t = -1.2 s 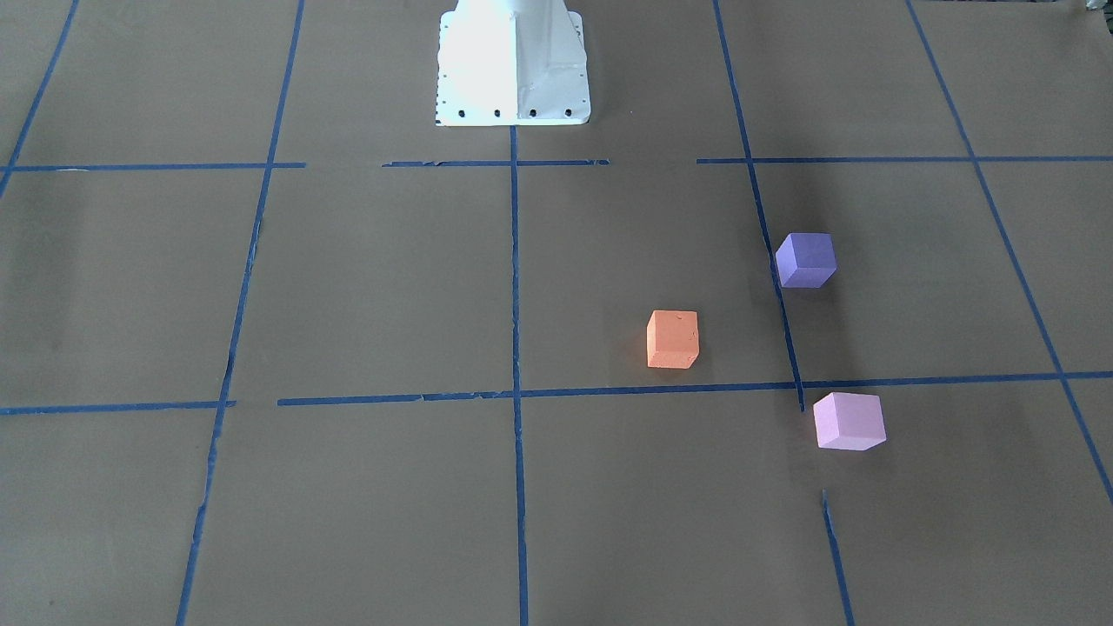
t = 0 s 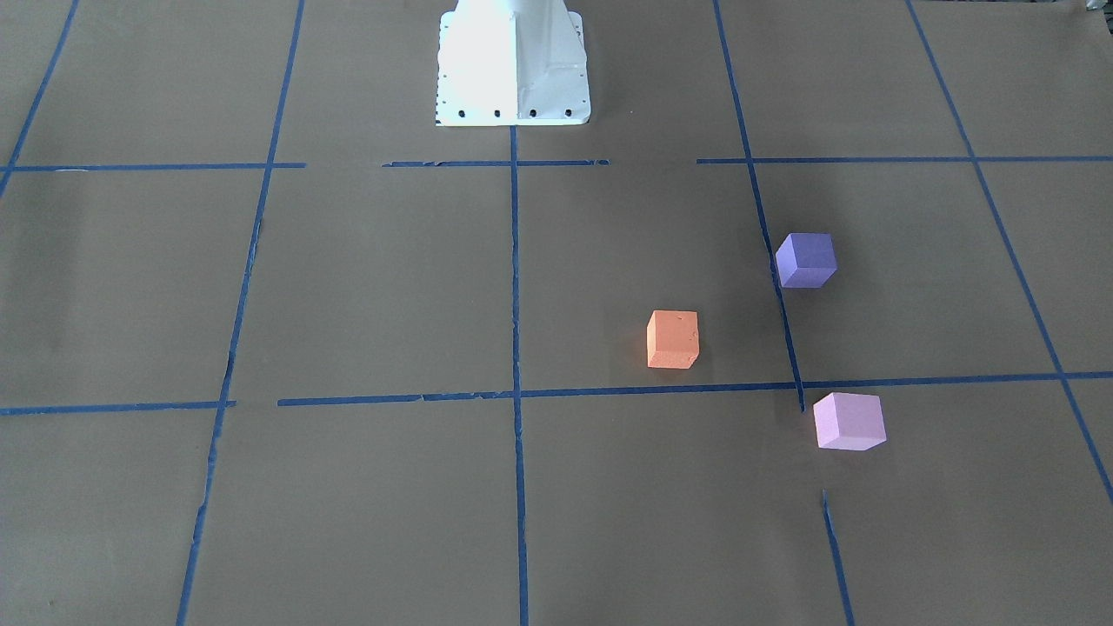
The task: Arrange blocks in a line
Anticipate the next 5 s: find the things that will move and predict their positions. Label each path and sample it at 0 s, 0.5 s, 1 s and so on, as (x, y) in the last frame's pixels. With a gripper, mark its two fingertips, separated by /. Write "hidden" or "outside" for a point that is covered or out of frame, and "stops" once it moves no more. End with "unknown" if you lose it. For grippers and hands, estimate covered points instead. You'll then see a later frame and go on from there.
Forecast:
orange block: (673, 339) (673, 339) (673, 339) (673, 339) (684, 338) (696, 338) (725, 337) (802, 336) (830, 336) stops
robot's left gripper: outside (1005, 352)/(932, 339) (809, 349)/(742, 340) (728, 346)/(665, 343) (704, 344)/(644, 342) (694, 350)/(648, 348) (743, 343)/(706, 342) (831, 342)/(795, 341) (853, 342)/(804, 342) (919, 354)/(855, 353) outside/(1042, 322)

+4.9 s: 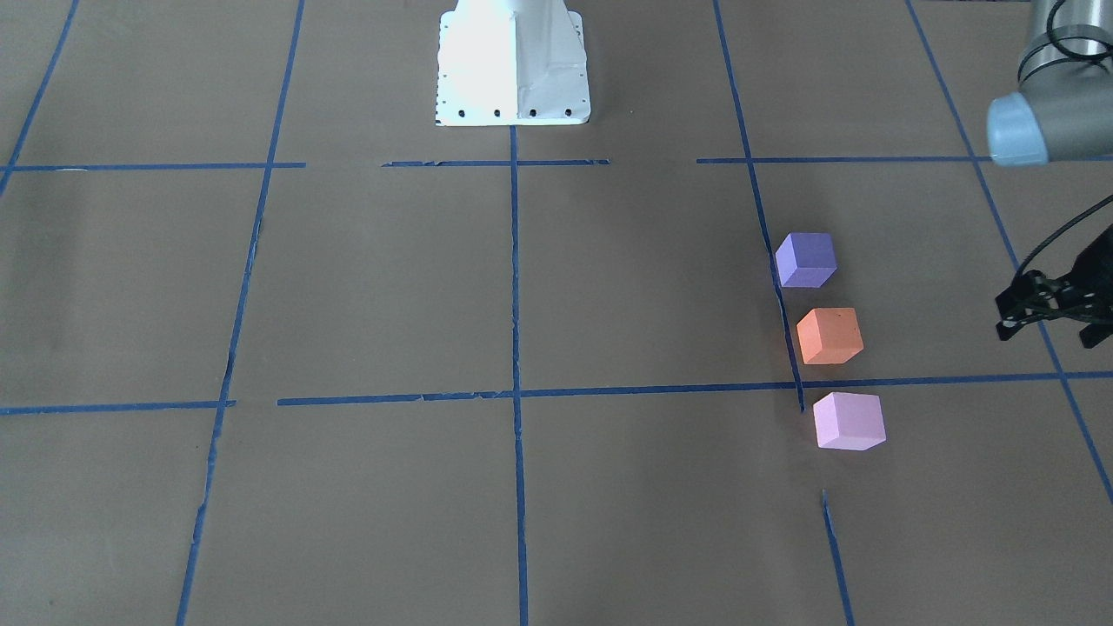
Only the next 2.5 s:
robot's left gripper: (1080, 343)/(1004, 335) outside outside outside stops

